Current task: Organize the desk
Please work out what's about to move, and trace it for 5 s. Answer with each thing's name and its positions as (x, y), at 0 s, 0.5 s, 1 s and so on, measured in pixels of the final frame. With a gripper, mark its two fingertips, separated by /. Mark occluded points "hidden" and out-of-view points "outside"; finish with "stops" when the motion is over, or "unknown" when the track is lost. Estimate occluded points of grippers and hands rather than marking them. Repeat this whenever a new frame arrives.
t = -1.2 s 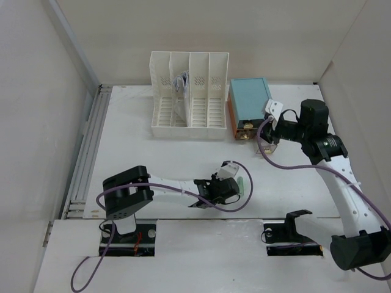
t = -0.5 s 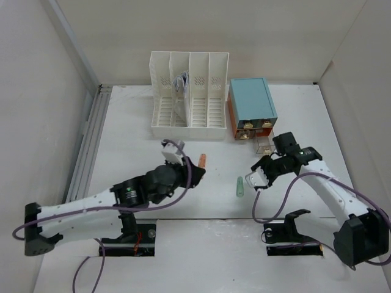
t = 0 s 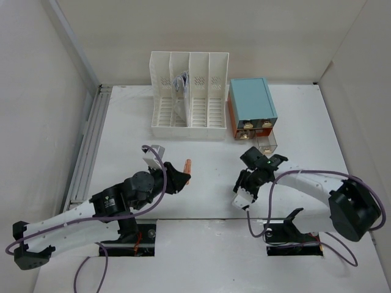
orange highlighter: (187, 172) (185, 172) (190, 176) (204, 177) (226, 172) (244, 159) (257, 151) hidden hidden hidden (261, 142)
robot's left gripper: (184, 174)/(189, 174) (182, 174)/(187, 176) (185, 178)/(189, 179) (200, 178)/(204, 179) (224, 171)/(228, 173) (238, 161)/(242, 162) (256, 150)/(260, 151) (264, 143)/(268, 144) (266, 135)/(270, 136) (266, 135)/(267, 135) (253, 139)/(254, 139)
robot's right gripper: (244, 189)/(236, 184) (241, 186)/(236, 184) (238, 185)/(234, 182) (244, 149)/(244, 144) (264, 141)/(267, 137) (268, 140)/(274, 132) (287, 121)/(287, 121) (294, 120)/(294, 120) (297, 123)/(297, 123) (297, 125)/(297, 125) (281, 152)/(282, 152)

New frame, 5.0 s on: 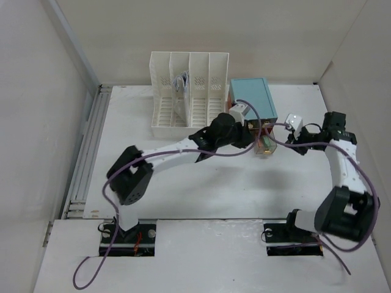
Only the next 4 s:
clear drawer with gold knob: (265, 143) (265, 143) (263, 138) hidden hidden hidden hidden hidden (261, 129)
robot's left gripper: (253, 138)/(255, 139) (216, 157)/(232, 164) (201, 156)/(217, 162) (196, 164)/(212, 169) (195, 165)/(211, 170) (195, 165)/(211, 170) (193, 166)/(209, 171) (192, 166)/(207, 172) (180, 142)/(202, 149)
robot's right gripper: (284, 145)/(285, 144) (268, 161)/(268, 161) (263, 143)/(263, 143) (263, 133)/(263, 133) (262, 132)/(262, 132) (251, 141)/(251, 141) (247, 136)/(247, 136) (242, 146)/(243, 138) (241, 124)/(259, 108)

